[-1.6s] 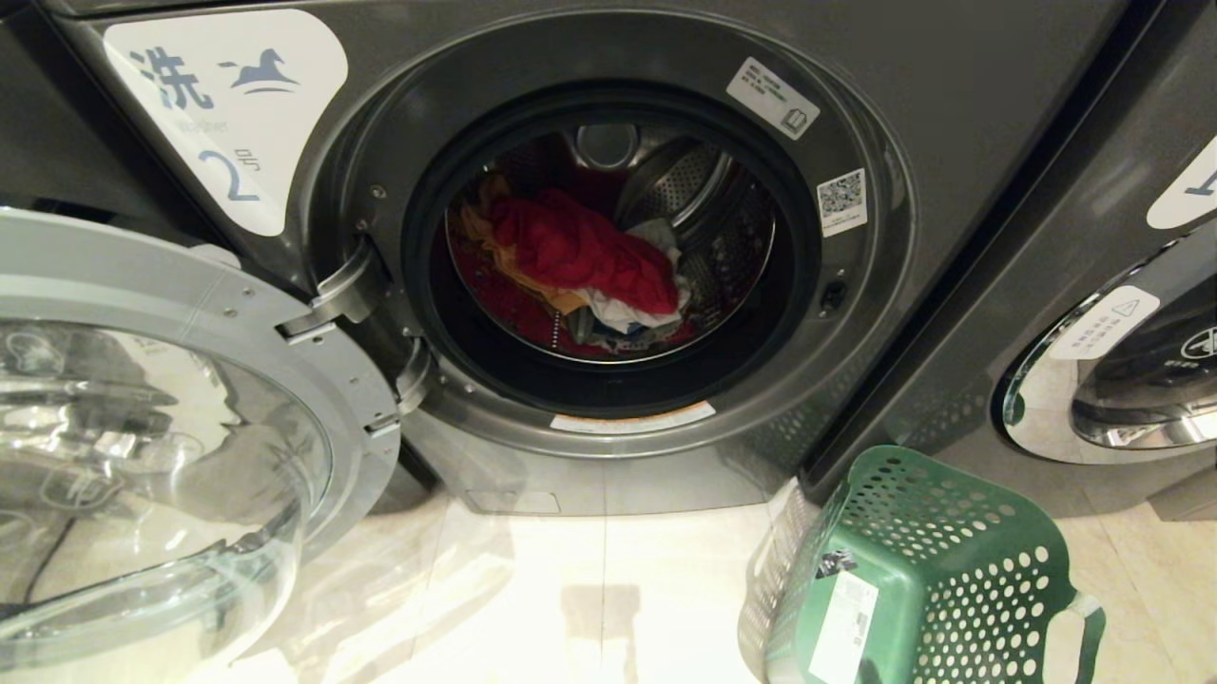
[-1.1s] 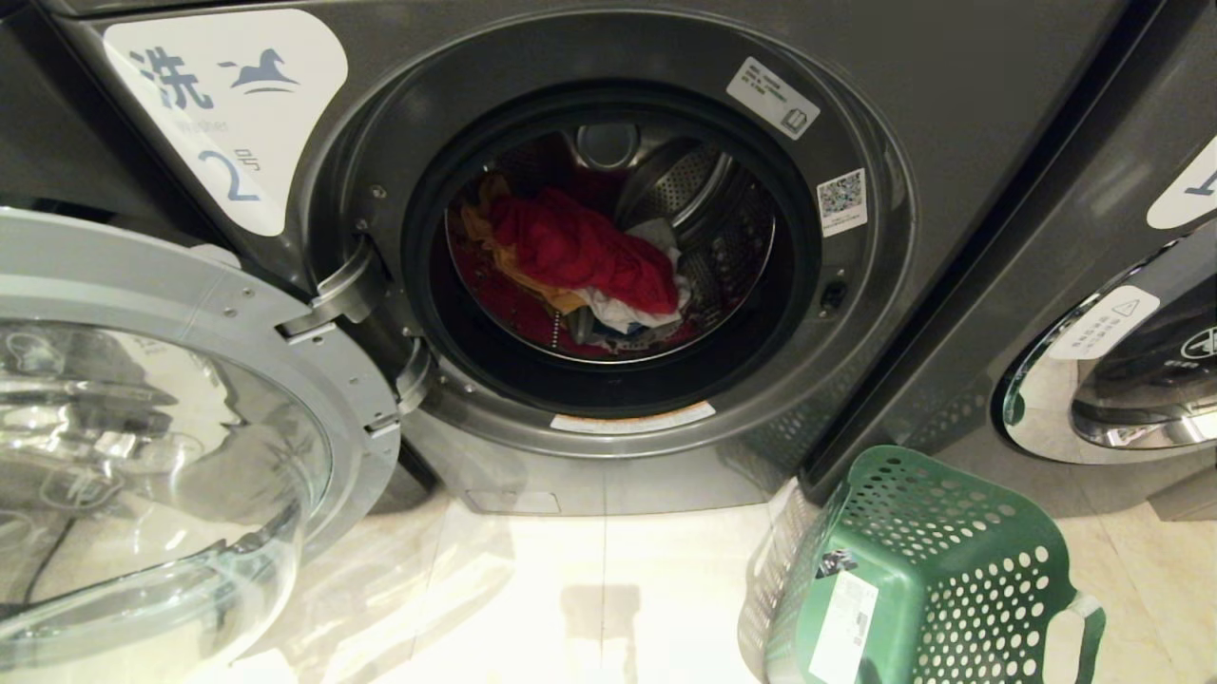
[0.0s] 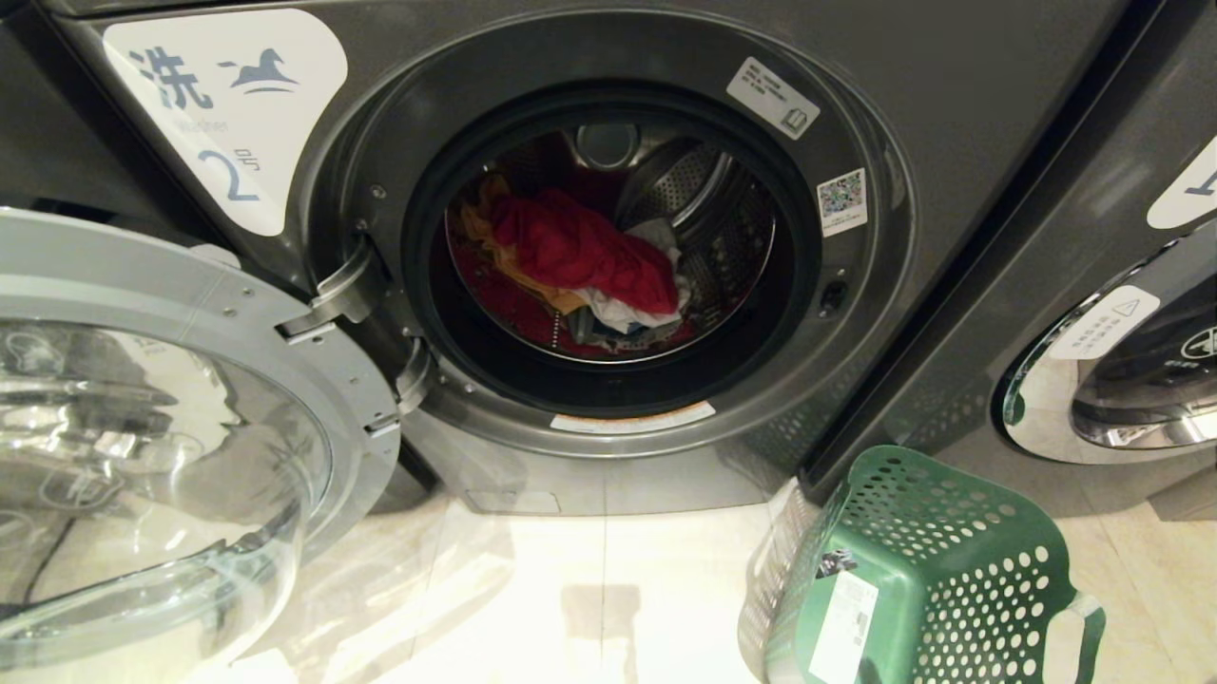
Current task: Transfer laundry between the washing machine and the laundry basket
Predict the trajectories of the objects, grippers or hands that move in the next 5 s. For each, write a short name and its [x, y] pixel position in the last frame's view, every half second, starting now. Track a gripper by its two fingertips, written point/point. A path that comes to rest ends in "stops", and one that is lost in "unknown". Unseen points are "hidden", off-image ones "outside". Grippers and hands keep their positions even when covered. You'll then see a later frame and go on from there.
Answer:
robot's right gripper: outside outside outside outside outside outside outside outside [875, 510]/[876, 505] [707, 462]/[710, 459] [653, 369]/[656, 368]

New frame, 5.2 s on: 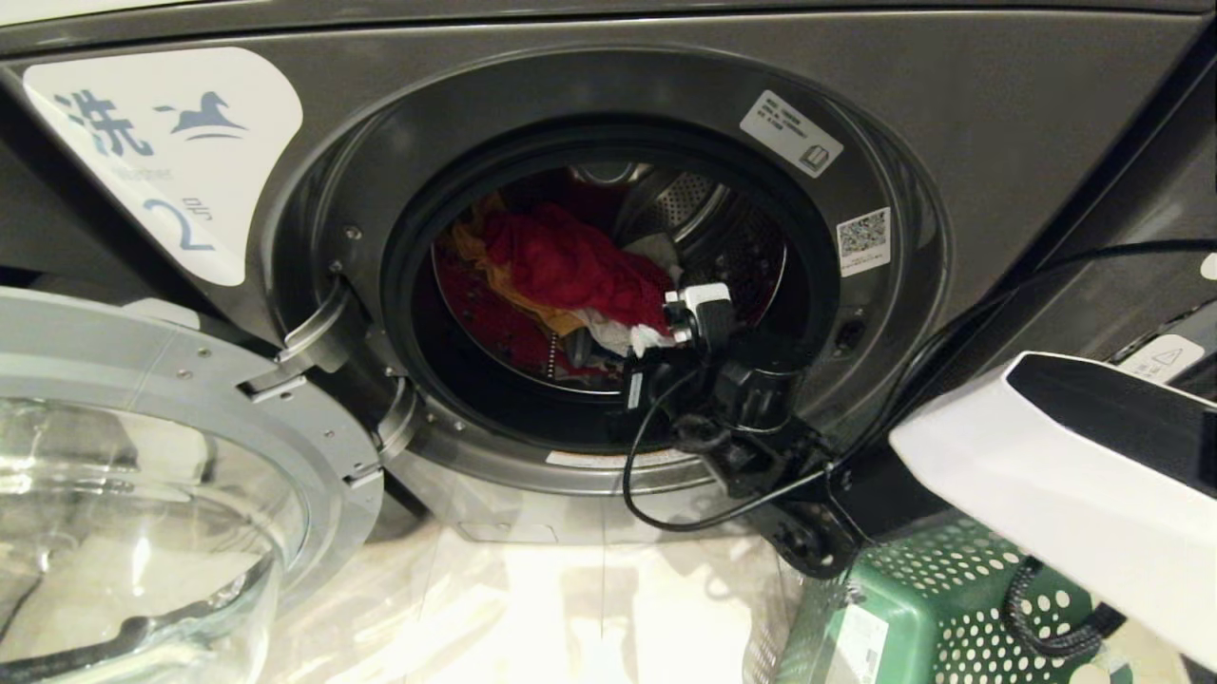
red garment: [580, 270] [580, 270] [580, 270] [580, 270] [580, 270] [580, 270] [580, 270] [580, 270] [594, 270] [648, 273] [702, 276]
white garment: [635, 312] [635, 312] [635, 312] [635, 312] [635, 312] [635, 312] [635, 312] [635, 312] [648, 313] [698, 318] [747, 322]
robot's right gripper: [636, 329]/[639, 329] [594, 301]/[597, 301] [584, 329]/[587, 329] [667, 421]/[669, 420] [907, 475]/[910, 474] [1091, 601]/[1095, 601] outside outside stops

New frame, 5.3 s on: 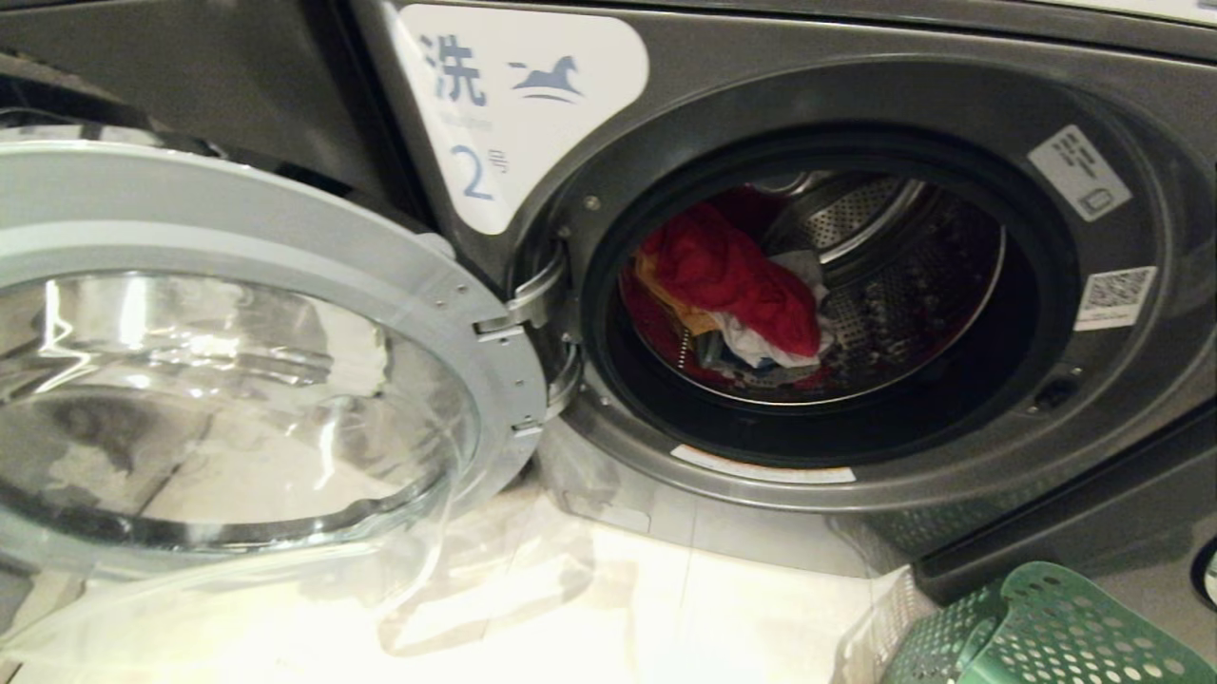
red garment: [730, 277] [878, 318] [893, 323] [897, 329] [901, 335] stops
white garment: [774, 325] [906, 359] [920, 363] [922, 368] [924, 374] stops
robot's right gripper: outside outside outside outside outside [1206, 654]/[1211, 651] [1036, 564]/[1039, 561] [921, 465]/[924, 464] [887, 468]/[890, 467] [888, 458]/[891, 458] [898, 384]/[901, 384]

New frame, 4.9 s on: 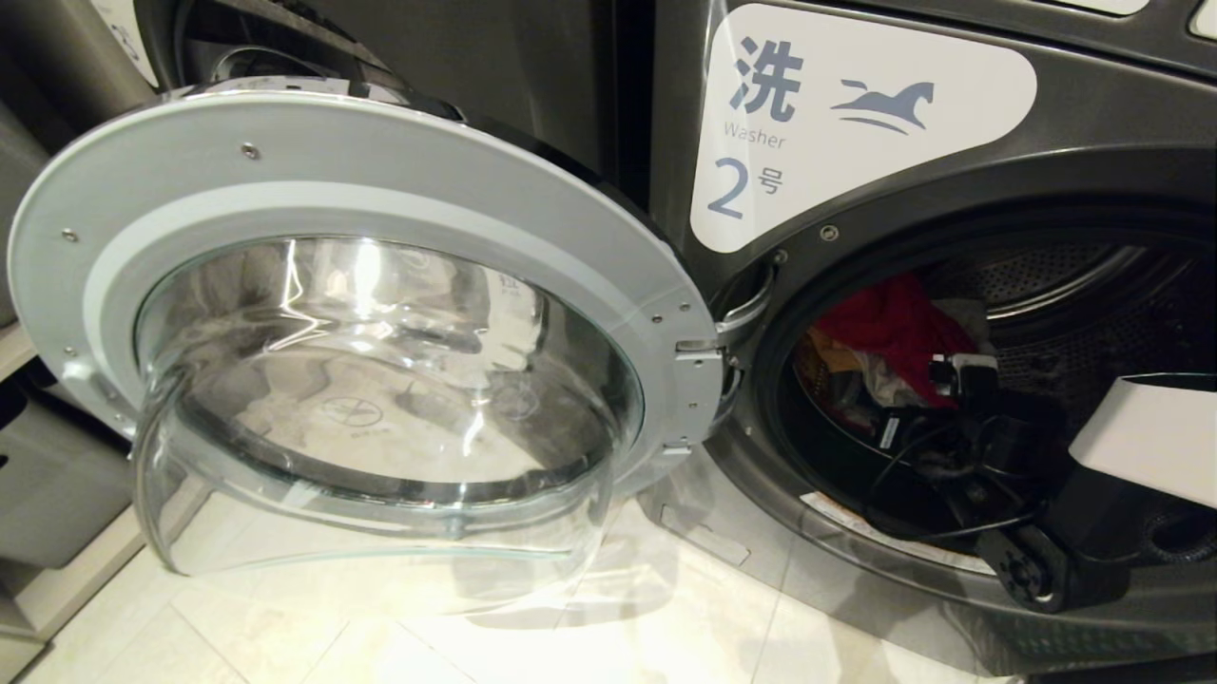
robot's right gripper: [901, 394]/[904, 394] [899, 328]/[902, 328] [923, 308]/[926, 309] [909, 344]/[943, 350] [900, 380]/[954, 397] [891, 385]/[950, 406] [871, 383]/[930, 404] [875, 380]/[922, 397] [897, 391]/[900, 392] [898, 387]/[901, 388] [902, 352]/[905, 353]

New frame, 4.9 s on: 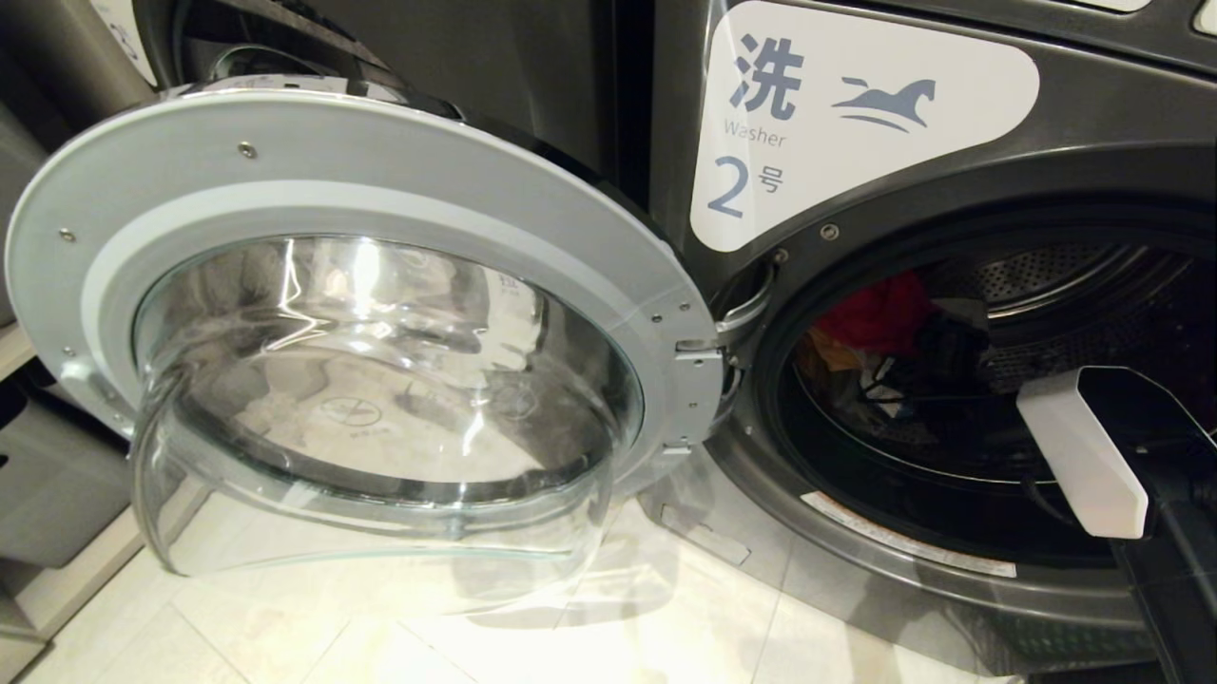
red garment: [894, 329] [893, 330] [892, 332] [896, 341] [909, 362] [944, 384] [986, 406] [1028, 427] [1055, 489] [1081, 565] [1110, 627]
white garment: [913, 378] [908, 387] [903, 395] [900, 409] [919, 425] [963, 448] [1014, 474] [1064, 500] [1084, 528] [1092, 546] [1108, 535]
robot's right gripper: [901, 359]/[904, 361] [903, 358]/[906, 359] [923, 382]/[927, 384] [944, 399]/[949, 401] [976, 411]/[981, 412] [1031, 442]/[1037, 442] [1080, 493]/[1087, 493] [1159, 481]/[1167, 479] outside outside outside

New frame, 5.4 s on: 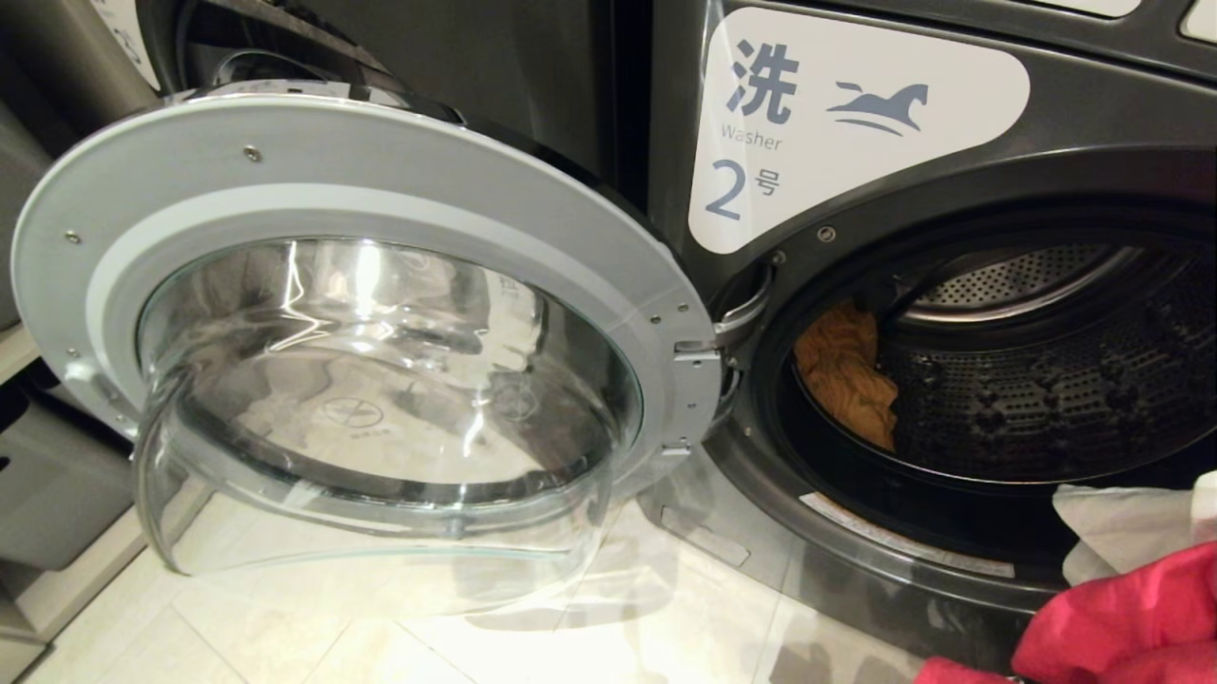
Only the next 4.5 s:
red garment: [1131, 642] [1132, 639] [1133, 637] [1120, 628] [1079, 608] [1044, 597] [1036, 618] [1028, 640] [944, 637] [871, 637]
white garment: [1145, 540] [1118, 555] [1092, 570] [1074, 579] hidden hidden hidden hidden [915, 642] [915, 642]
robot's right gripper: outside outside outside outside outside outside outside outside outside [1196, 613]/outside

